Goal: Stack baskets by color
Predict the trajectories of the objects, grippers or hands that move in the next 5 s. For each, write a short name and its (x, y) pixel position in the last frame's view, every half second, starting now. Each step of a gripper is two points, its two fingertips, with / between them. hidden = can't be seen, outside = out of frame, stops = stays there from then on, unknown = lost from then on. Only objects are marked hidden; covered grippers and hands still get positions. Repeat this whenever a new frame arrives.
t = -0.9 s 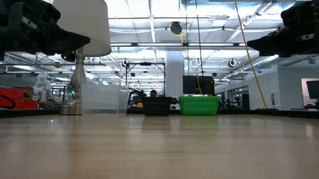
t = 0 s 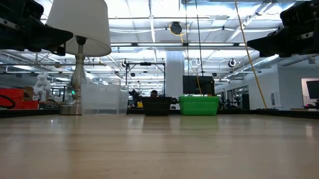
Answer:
robot's left gripper: (71, 34)/(70, 34) (66, 30)/(65, 30) (69, 37)/(68, 36) (72, 39)/(71, 39) stops

